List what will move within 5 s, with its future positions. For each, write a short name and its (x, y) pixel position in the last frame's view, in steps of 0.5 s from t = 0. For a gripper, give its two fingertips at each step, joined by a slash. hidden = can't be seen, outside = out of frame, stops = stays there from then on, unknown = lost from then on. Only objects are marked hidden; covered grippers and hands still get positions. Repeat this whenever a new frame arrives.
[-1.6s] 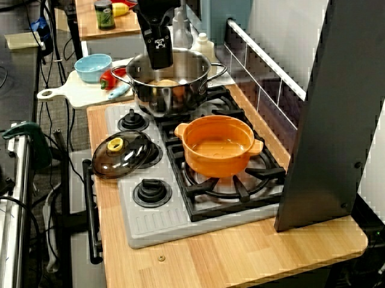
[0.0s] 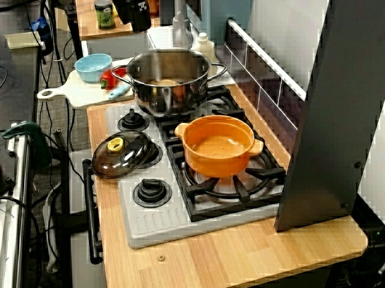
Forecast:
black robot gripper: (142, 31)/(128, 21) (148, 32)/(131, 24) (154, 34)/(135, 26) (160, 42)/(141, 33) (163, 51)/(144, 42) (162, 57)/(144, 48) (162, 63)/(144, 54) (161, 70)/(144, 60) (160, 72)/(146, 63) (158, 71)/(149, 65) (160, 65)/(151, 59)

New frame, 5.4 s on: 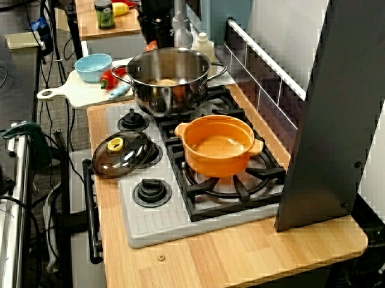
orange and white toy sushi: (162, 50) (166, 45) (169, 40) (173, 36) (180, 48) (188, 65) (196, 81) (203, 101) (209, 123) (217, 129) (228, 124)
large steel pot: (169, 82) (170, 84) (171, 87) (171, 89) stops
black robot gripper: (167, 53)/(157, 46) (170, 48)/(161, 40) (173, 42)/(165, 34) (176, 37)/(168, 29) (183, 50)/(176, 41) (191, 67)/(184, 58) (199, 84)/(193, 74) (206, 106)/(200, 94) (212, 130)/(208, 117) (222, 136)/(217, 123) (233, 130)/(227, 118)

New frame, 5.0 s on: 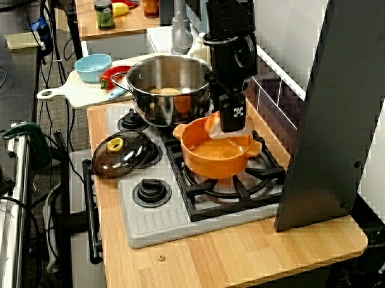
orange and white toy sushi: (228, 124) (227, 122) (226, 118) (228, 119) (224, 120) (215, 126) (216, 143) (223, 149) stops
black robot gripper: (233, 130)/(227, 118) (233, 128)/(227, 116) (233, 124)/(227, 112) (234, 126)/(228, 114) (230, 126)/(224, 114) (218, 128)/(213, 113) (209, 131)/(204, 110) (201, 133)/(197, 110) (193, 115)/(189, 94) (164, 114)/(164, 94) (143, 119)/(146, 100)

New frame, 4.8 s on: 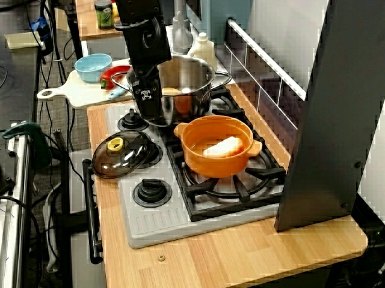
black robot gripper: (152, 116)/(153, 97) (133, 123)/(137, 103) (122, 128)/(127, 107) (114, 133)/(120, 111) (113, 139)/(119, 115) (111, 144)/(117, 120) (108, 149)/(114, 124) (110, 153)/(116, 127) (113, 157)/(119, 130) (115, 158)/(120, 132) (117, 159)/(122, 133)

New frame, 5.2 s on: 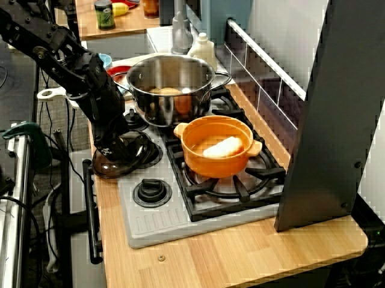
glass lid with yellow knob: (122, 155) (122, 154) (122, 154) (125, 147) (128, 142) (131, 139) (134, 135) (142, 133) (150, 132) (165, 132) (188, 127)
black robot gripper: (119, 159)/(123, 133) (119, 157)/(122, 137) (119, 154)/(121, 141) (122, 146)/(124, 133) (125, 142)/(128, 129) (130, 137)/(131, 124) (133, 132)/(134, 120) (140, 130)/(141, 117) (149, 129)/(149, 116) (166, 128)/(164, 116) (189, 124)/(185, 111)

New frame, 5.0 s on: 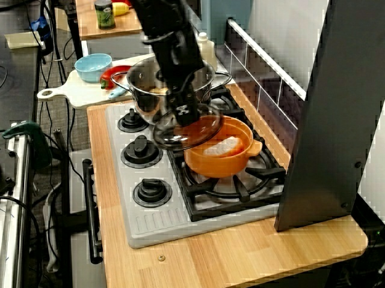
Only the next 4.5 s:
glass lid with yellow knob: (188, 127) (198, 120) (209, 120) (212, 122) (213, 124) (215, 125) (216, 129) (216, 135) stops
black robot gripper: (189, 124)/(185, 111) (199, 117)/(195, 104) (213, 115)/(208, 103) (216, 119)/(211, 107) (217, 120)/(212, 108) (219, 121)/(213, 109) (220, 125)/(215, 113) (221, 133)/(216, 119) (219, 139)/(214, 115) (217, 137)/(211, 113)

